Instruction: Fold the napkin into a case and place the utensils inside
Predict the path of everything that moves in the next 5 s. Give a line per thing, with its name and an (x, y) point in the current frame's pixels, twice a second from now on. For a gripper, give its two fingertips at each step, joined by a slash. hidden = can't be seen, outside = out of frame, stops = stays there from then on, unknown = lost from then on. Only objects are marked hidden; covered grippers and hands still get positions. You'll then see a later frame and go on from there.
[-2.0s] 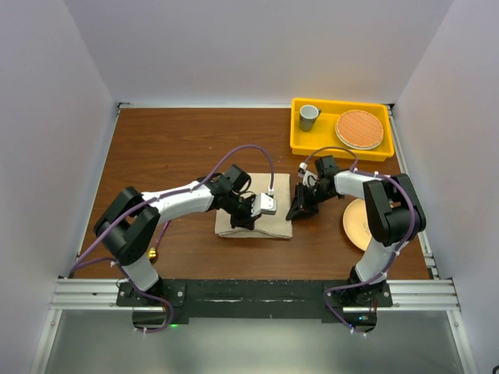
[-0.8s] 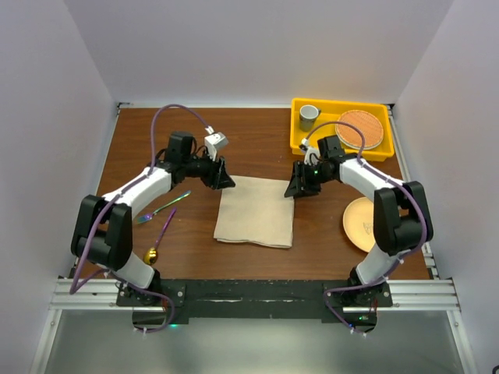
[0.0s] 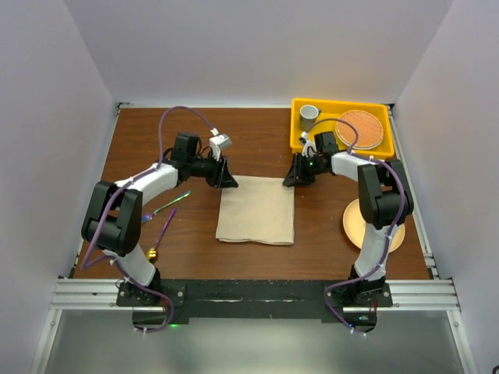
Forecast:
beige cloth napkin: (257, 210) (257, 209) (257, 209) (256, 211) (256, 212) (256, 212) (253, 214) (247, 219) stops
robot's left gripper: (235, 182)/(238, 185) (238, 190)/(239, 191) (250, 190)/(254, 192) (245, 206)/(248, 207) (262, 208)/(264, 219) (268, 215)/(269, 227) (276, 217)/(278, 228) (266, 216)/(267, 236) (274, 214)/(275, 240) (275, 215)/(278, 241) (279, 200)/(287, 216)
robot's right gripper: (284, 184)/(288, 185) (279, 176)/(284, 178) (266, 190)/(274, 194) (268, 198)/(276, 202) (294, 175)/(301, 175) (292, 182)/(299, 183) (289, 192)/(293, 194) (283, 204)/(289, 207) (288, 198)/(295, 200) (289, 200)/(297, 202) (284, 195)/(294, 197)

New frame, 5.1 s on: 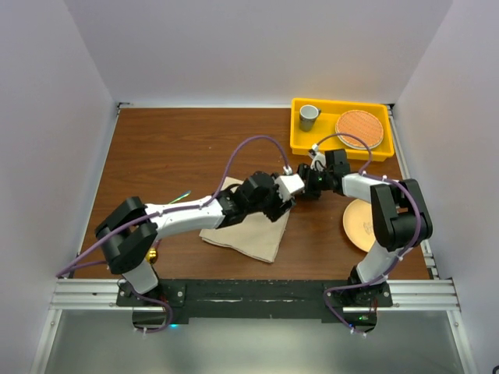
robot's left gripper: (279, 195)/(288, 209) (281, 190)/(289, 200) (284, 194)/(292, 203) (286, 197)/(292, 204) (287, 201)/(290, 205) (289, 201)/(290, 201) (284, 192)/(297, 205) (228, 163)/(242, 170) (240, 176)/(251, 178) (249, 187)/(259, 180) (231, 184)/(239, 173)
robot's right gripper: (285, 193)/(294, 196) (295, 202)/(298, 204) (292, 203)/(294, 206) (292, 205)/(292, 205) (291, 205)/(291, 205) (291, 205)/(291, 205) (291, 203)/(291, 203) (296, 197)/(301, 198) (264, 190)/(278, 191) (256, 194)/(270, 198) (255, 189)/(267, 190)

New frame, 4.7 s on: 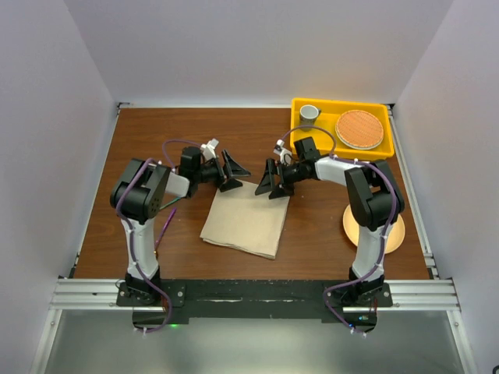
robot's left gripper: (241, 184)/(249, 174) (228, 180)/(237, 171) (239, 172)/(249, 164) (237, 179)/(246, 168) (230, 184)/(239, 172) (228, 178)/(238, 169) (229, 190)/(239, 180) stops
robot's right gripper: (257, 194)/(270, 198) (255, 185)/(266, 183) (244, 159)/(255, 166) (251, 166)/(262, 176) (252, 162)/(263, 169) (254, 186)/(265, 192) (257, 201)/(267, 211) (261, 194)/(269, 204) (242, 177)/(246, 188) (251, 184)/(256, 195) (250, 185)/(255, 196)

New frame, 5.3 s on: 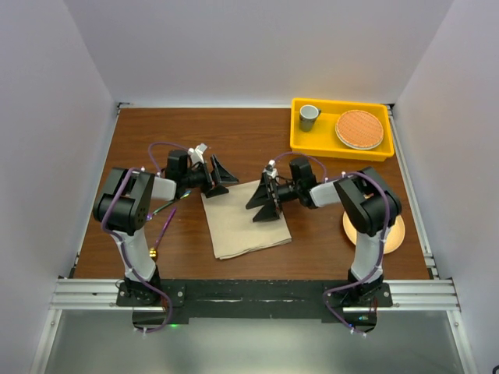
robot's left gripper: (227, 191)/(237, 181) (227, 191)/(237, 181) (227, 190)/(237, 181) (227, 190)/(237, 182) (226, 185)/(237, 179) (223, 197)/(233, 190) (221, 201)/(233, 198) (225, 193)/(226, 195) (220, 230)/(220, 230) (225, 225)/(225, 236) (231, 256)/(228, 264)
robot's right gripper: (246, 207)/(253, 219) (259, 217)/(263, 226) (263, 220)/(269, 227) (265, 226)/(271, 235) (273, 216)/(279, 223) (274, 222)/(282, 230) (272, 215)/(280, 218) (269, 198)/(272, 197) (262, 207)/(267, 204) (253, 208)/(261, 202) (250, 212)/(261, 204)

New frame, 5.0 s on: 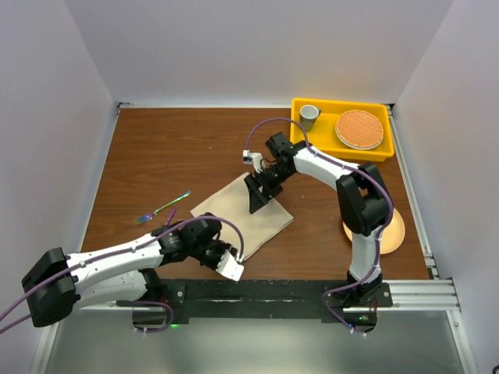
robot's left gripper: (231, 256)/(228, 264) (236, 258)/(233, 263) (237, 259)/(235, 264) (236, 262)/(235, 263) (240, 236)/(240, 236) (249, 185)/(249, 185) (245, 181)/(245, 181) (245, 176)/(245, 176) (245, 174)/(245, 176) (224, 137)/(234, 149) (228, 202)/(238, 201)
robot's right gripper: (250, 212)/(261, 204) (251, 212)/(261, 204) (251, 212)/(261, 204) (252, 211)/(263, 203) (259, 202)/(271, 196) (274, 185)/(286, 182) (273, 187)/(283, 185) (276, 194)/(281, 193) (276, 196)/(279, 196) (271, 184)/(280, 180) (243, 207)/(252, 207)

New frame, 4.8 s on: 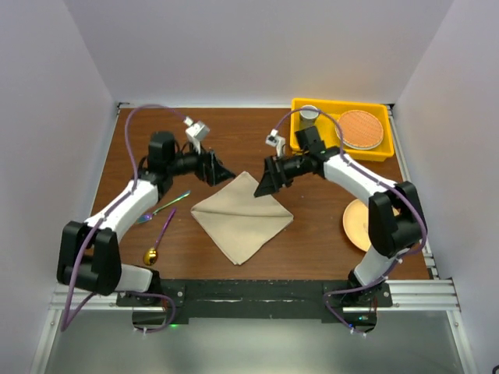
robot's left gripper: (222, 163)/(235, 174) (232, 204)/(240, 199) (226, 208)/(234, 200) (221, 207)/(229, 200) (230, 201)/(239, 197) (221, 208)/(229, 200) (220, 208)/(227, 202) (246, 203)/(254, 201) (251, 212)/(262, 206) (227, 206)/(237, 198) (213, 204)/(220, 195)
robot's right gripper: (255, 195)/(264, 190) (238, 207)/(248, 211) (245, 209)/(254, 213) (260, 210)/(267, 214) (241, 210)/(250, 211) (252, 217)/(261, 220) (264, 219)/(270, 223) (271, 205)/(275, 206) (277, 216)/(281, 217) stops

